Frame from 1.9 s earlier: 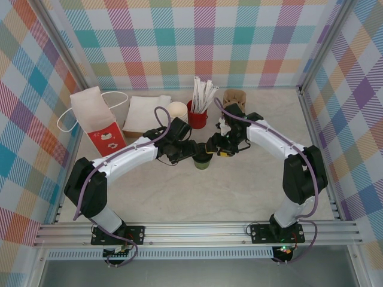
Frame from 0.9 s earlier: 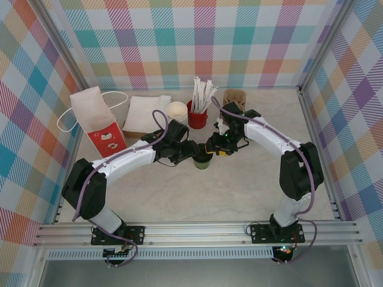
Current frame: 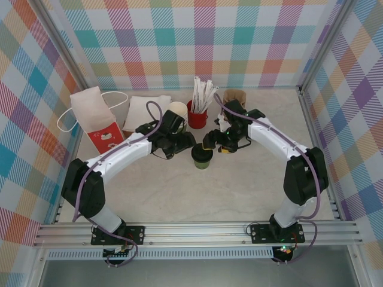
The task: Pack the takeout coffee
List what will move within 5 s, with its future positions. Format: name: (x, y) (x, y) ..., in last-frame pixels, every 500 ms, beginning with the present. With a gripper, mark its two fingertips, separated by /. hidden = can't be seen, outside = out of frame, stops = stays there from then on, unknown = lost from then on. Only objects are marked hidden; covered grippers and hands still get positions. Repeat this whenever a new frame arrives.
green coffee cup with black lid: (202, 156) (200, 156) (194, 155) stops
robot's left gripper: (177, 151)/(192, 144) (167, 150)/(181, 142) (160, 155)/(175, 146) (167, 155)/(181, 146) (170, 157)/(182, 149) (171, 156)/(183, 149) (173, 156)/(184, 148) (170, 153)/(183, 144) (142, 149)/(161, 138) (136, 154)/(156, 142) (136, 154)/(156, 143)
robot's right gripper: (205, 149)/(218, 151) (198, 149)/(210, 153) (188, 142)/(199, 146) (191, 142)/(204, 146) (194, 153)/(205, 157) (195, 154)/(205, 158) (196, 155)/(206, 157) (193, 145)/(209, 146) (184, 150)/(204, 145) (182, 156)/(201, 147) (181, 157)/(199, 148)

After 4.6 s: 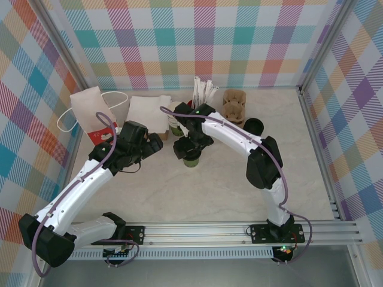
green coffee cup with black lid: (191, 154) (191, 154) (191, 154) (214, 150) (237, 145) (247, 144) stops
robot's left gripper: (136, 154)/(156, 142) (136, 154)/(156, 143) (135, 154)/(156, 143) (135, 155)/(156, 143) (135, 155)/(156, 143) (135, 155)/(156, 143) (136, 155)/(156, 144) (137, 153)/(158, 142) (138, 152)/(159, 142) (140, 151)/(160, 140) (142, 147)/(162, 136)
robot's right gripper: (182, 156)/(201, 147) (181, 159)/(200, 149) (182, 159)/(199, 150) (197, 159)/(213, 152) (232, 145)/(250, 144) (236, 143)/(256, 143) (237, 142)/(257, 141) (240, 137)/(262, 136) (241, 132)/(263, 131) (235, 143)/(253, 145) (232, 151)/(248, 154)

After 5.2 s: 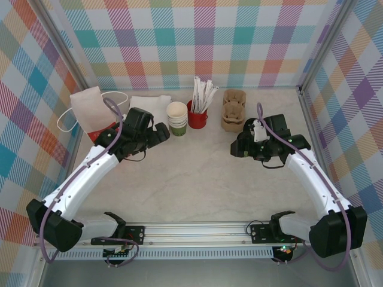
red paper bag with white handles: (101, 126) (101, 126) (101, 126) (101, 126) (101, 127) (100, 130) (98, 144) (118, 152) (149, 144) (174, 149) (188, 152)
robot's left gripper: (142, 143)/(163, 133) (133, 123)/(156, 114) (95, 113)/(116, 99) (101, 113)/(117, 100) (107, 111)/(114, 105) (108, 112)/(108, 112) (101, 124)/(101, 124) (126, 139)/(126, 139) (164, 135)/(164, 135) (188, 139)/(188, 139) (204, 145)/(207, 146)
robot's right gripper: (231, 151)/(248, 154) (231, 150)/(248, 153) (231, 151)/(247, 154) (231, 151)/(247, 154) (231, 152)/(247, 154) (231, 152)/(247, 155) (232, 152)/(249, 155) (234, 146)/(252, 149) (237, 141)/(255, 145) (242, 140)/(261, 145) (244, 133)/(263, 139)

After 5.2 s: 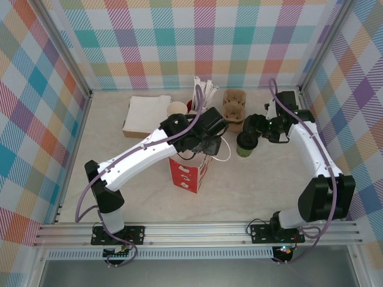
brown pulp cup carrier: (234, 106) (234, 106) (234, 106) (234, 106) (234, 106) (236, 99) (237, 91) (233, 90) (229, 88) (227, 88) (225, 88)
robot's left gripper: (200, 141)/(214, 145) (183, 127)/(205, 132) (171, 125)/(195, 129) (175, 124)/(199, 129) (177, 123)/(201, 128) (176, 126)/(201, 131) (171, 123)/(199, 126) (178, 114)/(197, 113) (199, 105)/(212, 103) (203, 105)/(212, 104) (206, 103)/(210, 103)
robot's right gripper: (245, 128)/(262, 135) (246, 110)/(255, 117) (242, 108)/(249, 115) (241, 111)/(245, 116) (241, 113)/(242, 115) (241, 112)/(241, 113) (248, 99)/(249, 99) (250, 103)/(250, 103) (240, 106)/(240, 106) (236, 104)/(236, 104) (234, 105)/(234, 105)

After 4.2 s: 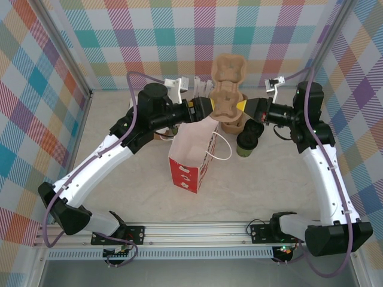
brown pulp cup carrier: (228, 88) (226, 88) (224, 88) (221, 91) (217, 106) (217, 113) (217, 117) stops
robot's left gripper: (201, 105)/(213, 103) (204, 105)/(211, 104) (207, 103)/(209, 102) (206, 105)/(207, 105) (201, 120)/(201, 120) (201, 124)/(202, 124) (202, 125)/(202, 125) (202, 125)/(202, 125) (202, 125)/(202, 125) stops
robot's right gripper: (238, 106)/(238, 106) (235, 104)/(235, 104) (234, 105)/(234, 105) (234, 109)/(239, 112) (239, 117)/(253, 108) (222, 119)/(236, 98) (215, 123)/(224, 105) (213, 123)/(221, 108) (213, 124)/(219, 111) (214, 122)/(218, 113) (214, 122)/(218, 114)

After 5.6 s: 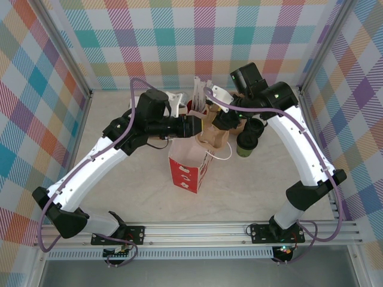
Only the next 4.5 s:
brown pulp cup carrier: (216, 120) (207, 125) (199, 129) (191, 133) (191, 134) (193, 136) (194, 137) (197, 141) (198, 142) (198, 145)
robot's left gripper: (196, 125)/(203, 125) (164, 123)/(179, 121) (149, 155)/(165, 149) (161, 152)/(175, 143) (163, 157)/(176, 149) (162, 160)/(175, 153) (162, 160)/(175, 153) (163, 160)/(176, 153) (164, 158)/(177, 151) (165, 154)/(180, 147)
robot's right gripper: (214, 122)/(217, 115) (212, 122)/(215, 115) (195, 125)/(198, 121) (191, 135)/(193, 132) (190, 136)/(193, 133) (194, 136)/(198, 133) (197, 136)/(201, 133) (200, 138)/(203, 135) (200, 140)/(204, 136) (200, 142)/(204, 137)

